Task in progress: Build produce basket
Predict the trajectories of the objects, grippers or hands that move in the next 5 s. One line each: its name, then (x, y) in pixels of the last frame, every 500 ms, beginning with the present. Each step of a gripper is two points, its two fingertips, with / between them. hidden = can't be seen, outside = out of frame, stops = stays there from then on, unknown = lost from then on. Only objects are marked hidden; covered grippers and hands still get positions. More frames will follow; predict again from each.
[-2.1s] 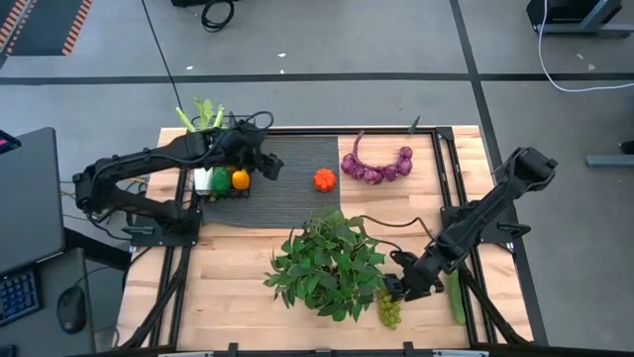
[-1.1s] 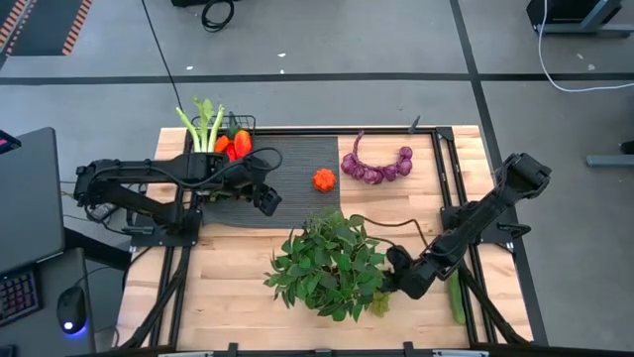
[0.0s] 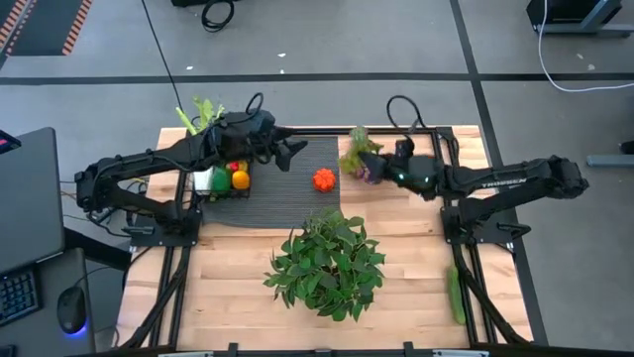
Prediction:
green grape bunch: (358, 151) (342, 142) (337, 143) (337, 136) (338, 136) (338, 136) (319, 109) (274, 101) (236, 123) (228, 156) (225, 170)
robot's left gripper: (297, 130)/(308, 141) (313, 136)/(323, 145) (323, 147)/(331, 156) (320, 138)/(330, 150) (325, 142)/(332, 151) (327, 143)/(328, 145) (308, 122)/(310, 124) (264, 111)/(267, 113) (227, 127)/(230, 129) (219, 142)/(229, 145) (254, 140)/(268, 145)
robot's right gripper: (359, 152)/(362, 152) (341, 147)/(342, 146) (337, 144)/(338, 143) (338, 141)/(337, 141) (340, 137)/(339, 137) (340, 137)/(339, 137) (335, 150)/(334, 149) (333, 161)/(332, 161) (332, 164)/(331, 163) (332, 162)/(332, 162) (337, 165)/(340, 164)

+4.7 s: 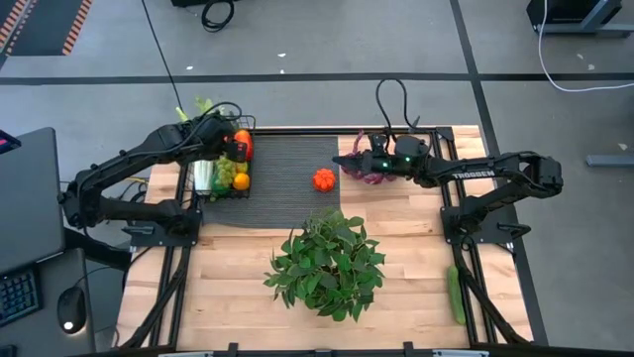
small orange pumpkin: (324, 179) (324, 179) (324, 179) (324, 179) (324, 179) (324, 179) (325, 179) (325, 178) (322, 180) (322, 172) (316, 152)
robot's left gripper: (220, 144)/(236, 147) (274, 147)/(286, 152) (309, 161)/(317, 174) (320, 169)/(329, 183) (318, 169)/(327, 185) (316, 163)/(326, 180) (317, 164)/(327, 180) (321, 169)/(330, 185) (321, 178)/(329, 195) (324, 173)/(331, 185) (308, 144)/(318, 158)
robot's right gripper: (333, 158)/(334, 157) (337, 171)/(340, 168) (345, 191)/(351, 186) (345, 197)/(353, 192) (344, 196)/(353, 196) (343, 202)/(353, 203) (342, 208)/(352, 210) (342, 214)/(352, 215) (344, 223)/(353, 223) (345, 229)/(354, 227) (347, 227)/(354, 223)

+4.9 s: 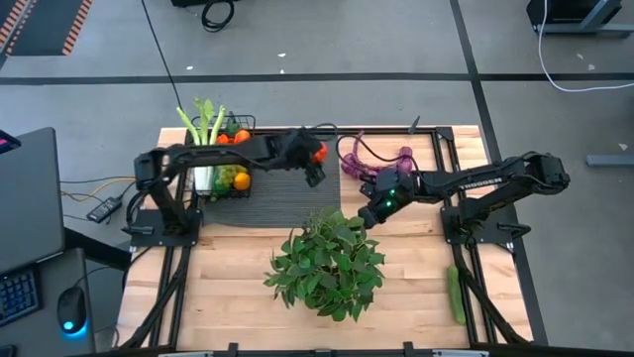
robot's left gripper: (314, 150)/(323, 163) (261, 133)/(275, 144) (212, 135)/(231, 142) (207, 133)/(229, 142) (211, 141)/(236, 149) (270, 162)/(291, 171) (273, 168)/(293, 180) (271, 161)/(291, 173) (269, 164)/(288, 176) (268, 162)/(288, 174) (267, 159)/(287, 171)
robot's right gripper: (347, 230)/(355, 226) (348, 217)/(353, 211) (351, 215)/(354, 210) (353, 221)/(355, 216) (350, 215)/(354, 211) (346, 200)/(353, 194) (351, 148)/(365, 133) (377, 150)/(391, 138) (373, 174)/(385, 163) (372, 171)/(382, 163) (366, 166)/(371, 162)

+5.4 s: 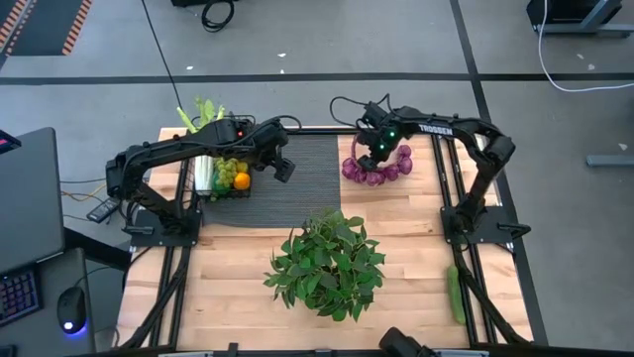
purple garlic string: (376, 166) (360, 163) (344, 161) (328, 159) (320, 158) (318, 162) (320, 162) (308, 160) (293, 157) (264, 148) (239, 146)
robot's left gripper: (267, 160)/(287, 171) (267, 160)/(287, 171) (263, 155)/(286, 160) (294, 103)/(311, 102) (304, 129)/(320, 127) (307, 136)/(324, 137) (316, 137)/(317, 138) (311, 142)/(313, 142) (292, 132)/(294, 132) (260, 118)/(262, 118) (219, 107)/(221, 108)
robot's right gripper: (362, 173)/(368, 167) (362, 178)/(365, 175) (346, 158)/(347, 157) (325, 161)/(326, 160) (319, 161)/(319, 160) (316, 166)/(316, 165) (316, 166)/(317, 163) (318, 170)/(321, 165) (321, 178)/(326, 170) stops

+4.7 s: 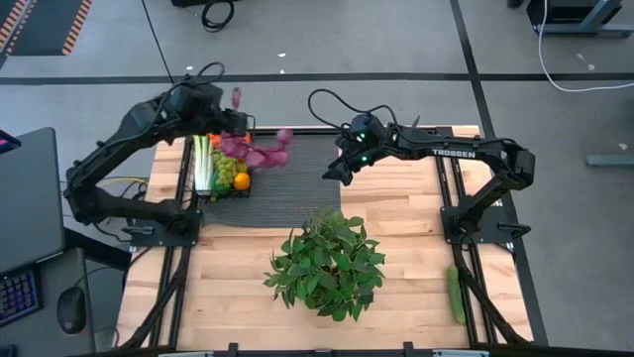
purple garlic string: (253, 145) (230, 147) (218, 149) (217, 153) (210, 155) (201, 155) (193, 154) (188, 152) stops
robot's left gripper: (241, 117)/(243, 117) (209, 104)/(212, 104) (192, 129)/(199, 129) (182, 130)/(202, 132) (171, 119)/(191, 123) (175, 105)/(194, 111) (207, 119)/(223, 124) (183, 120)/(200, 127) (160, 116)/(177, 121) (158, 132)/(176, 138) (164, 139)/(188, 148)
robot's right gripper: (323, 177)/(328, 169) (325, 178)/(330, 170) (325, 179)/(331, 171) (325, 181)/(330, 173) (324, 183)/(330, 175) (324, 186)/(329, 178) (324, 189)/(329, 181) (326, 191)/(332, 183) stops

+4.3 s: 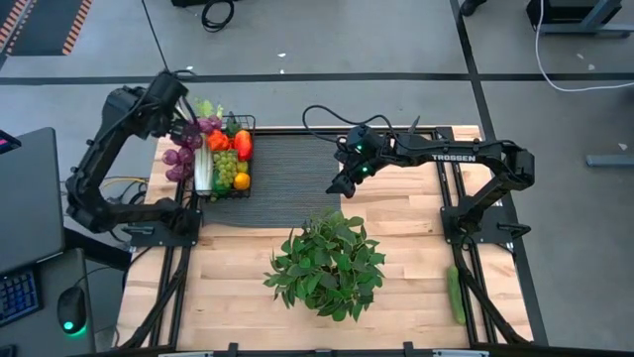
purple garlic string: (186, 147) (186, 147) (186, 148) (185, 150) (185, 151) (185, 151) (185, 152) (185, 155) (184, 150) (182, 141) (179, 126)
robot's left gripper: (158, 125)/(176, 131) (160, 143)/(183, 151) (169, 137)/(194, 145) (175, 152)/(200, 158) (178, 154)/(198, 159) (182, 153)/(191, 155) (180, 155)/(194, 159) (177, 158)/(194, 163) (181, 157)/(192, 160) (170, 143)/(182, 147) (164, 127)/(177, 130)

